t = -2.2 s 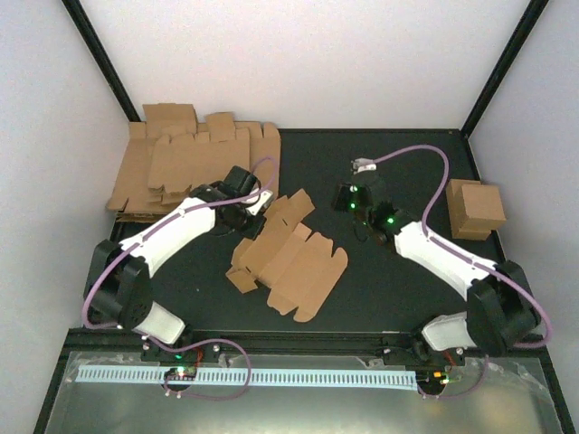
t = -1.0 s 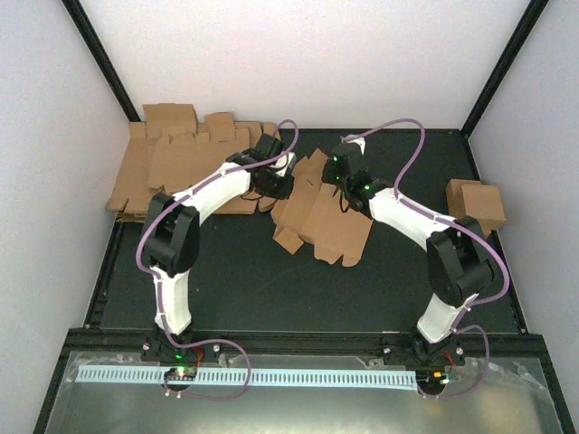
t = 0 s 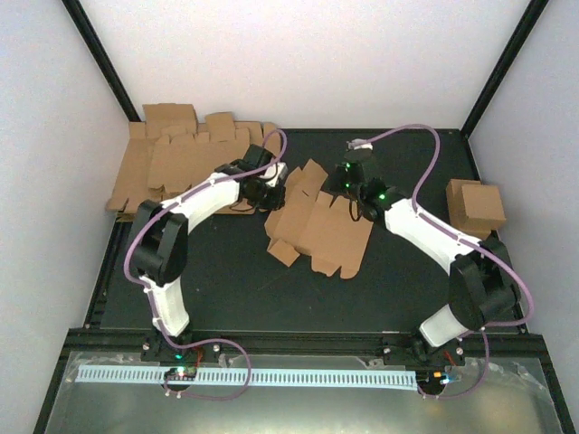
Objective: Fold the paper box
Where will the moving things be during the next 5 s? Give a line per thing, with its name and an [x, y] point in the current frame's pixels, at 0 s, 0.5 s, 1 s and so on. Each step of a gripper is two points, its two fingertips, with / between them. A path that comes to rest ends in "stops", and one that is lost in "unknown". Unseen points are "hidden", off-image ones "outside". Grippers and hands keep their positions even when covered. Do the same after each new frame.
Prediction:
brown cardboard box blank: [318, 222] [315, 228] [309, 239] [305, 250] [301, 259] [298, 267] [296, 269] [292, 271] stops
robot's left gripper: [283, 205]/[284, 205] [279, 212]/[279, 212] [275, 218]/[275, 218] [271, 229]/[271, 229] [267, 235]/[268, 235] stops
robot's right gripper: [339, 168]/[340, 168] [336, 147]/[336, 147] [340, 158]/[341, 158] [338, 169]/[338, 169] [341, 180]/[341, 180] [349, 209]/[349, 209] [346, 221]/[346, 221] [343, 232]/[343, 232] [329, 247]/[329, 247] [324, 246]/[324, 246] [323, 235]/[323, 235]

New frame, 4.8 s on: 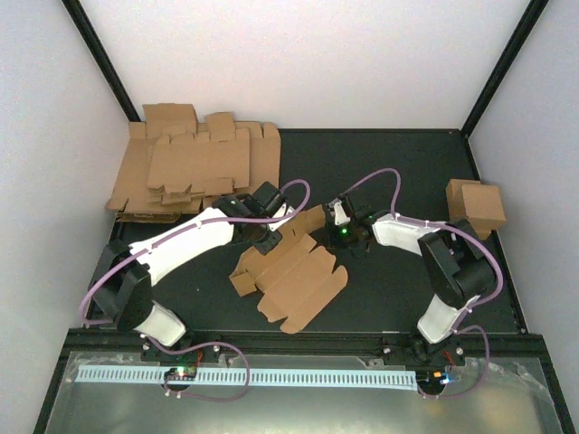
robot's left gripper: [269, 239]/[269, 240] [263, 236]/[263, 236] [265, 237]/[265, 238] [268, 241]/[269, 241] [271, 243]/[271, 243] [276, 246]/[277, 247] [276, 241]/[293, 263] [265, 234]/[294, 256] [253, 231]/[281, 242] [259, 237]/[283, 248] [264, 241]/[283, 250]
robot's right gripper: [322, 241]/[322, 241] [325, 226]/[326, 226] [314, 226]/[324, 227] [310, 220]/[319, 230] [299, 219]/[308, 232] [294, 220]/[299, 228] [296, 224]/[296, 224] [296, 224]/[296, 225] stops

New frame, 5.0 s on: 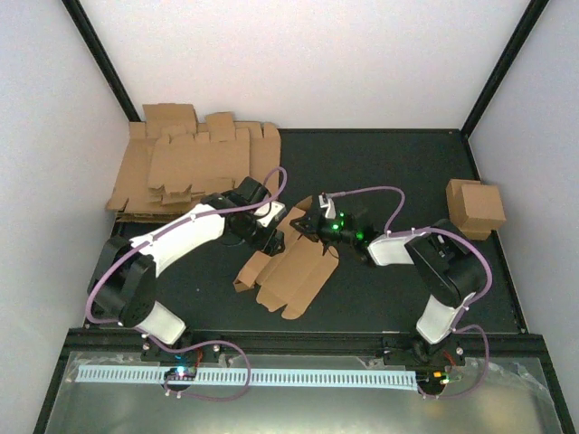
brown cardboard box blank: [289, 259] [292, 263] [291, 265] [290, 267] [290, 269] [292, 273] [295, 275] [297, 274] [299, 276] stops
robot's left gripper: [264, 241]/[283, 250] [267, 242]/[282, 249] [266, 244]/[280, 250] [267, 242]/[281, 251] [270, 244]/[284, 255] [274, 248]/[289, 259] [279, 253]/[293, 265] stops
robot's right gripper: [291, 223]/[292, 223] [291, 224]/[294, 227] [298, 224]/[303, 227] [318, 226]/[326, 227] [308, 214]/[308, 214] [310, 227]/[310, 227] [315, 240]/[315, 240] [314, 242]/[314, 242] [313, 242]/[313, 242] [307, 243]/[307, 243] [314, 247]/[314, 247]

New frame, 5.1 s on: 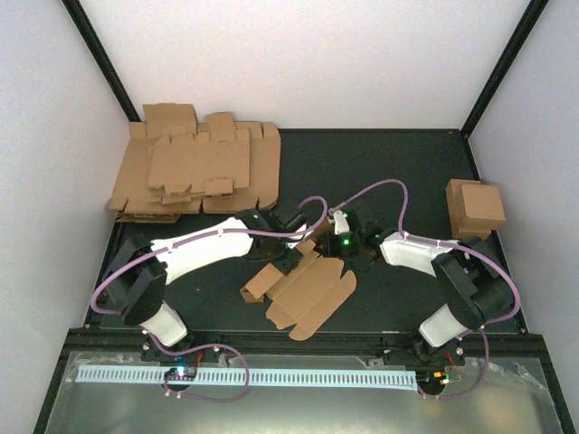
robot's right gripper: [314, 247]/[314, 247] [321, 241]/[322, 241] [328, 240]/[328, 240] [323, 241]/[323, 241] [313, 243]/[313, 243] [310, 248]/[310, 248] [309, 249]/[309, 249] [308, 251]/[308, 251] [310, 255]/[310, 255] [306, 261]/[306, 261] [317, 258]/[317, 258]

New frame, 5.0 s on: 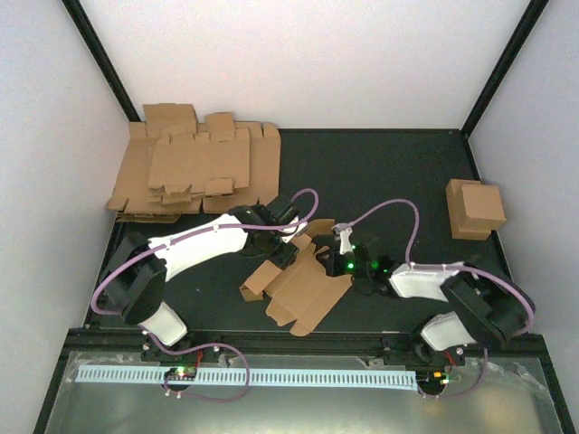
robot's right gripper: [317, 257]/[317, 257] [332, 247]/[332, 247] [328, 253]/[328, 253] [324, 258]/[324, 258] [319, 247]/[319, 247] [321, 245]/[321, 245] [314, 246]/[314, 246] [310, 250]/[310, 250] [307, 250]/[307, 250] [306, 252]/[306, 252] [310, 254]/[310, 254]

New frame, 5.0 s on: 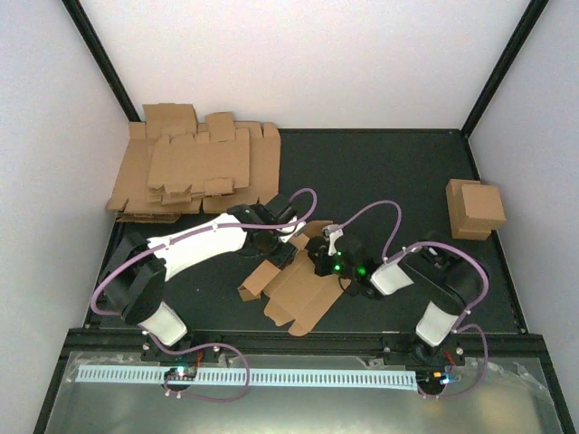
robot's right gripper: [309, 254]/[309, 254] [315, 252]/[315, 252] [314, 246]/[314, 246] [315, 241]/[315, 241] [311, 240]/[311, 240] [307, 246]/[307, 246] [302, 248]/[302, 248] [311, 252]/[311, 252] [324, 245]/[324, 245] [325, 241]/[335, 238] [325, 236]/[351, 230]

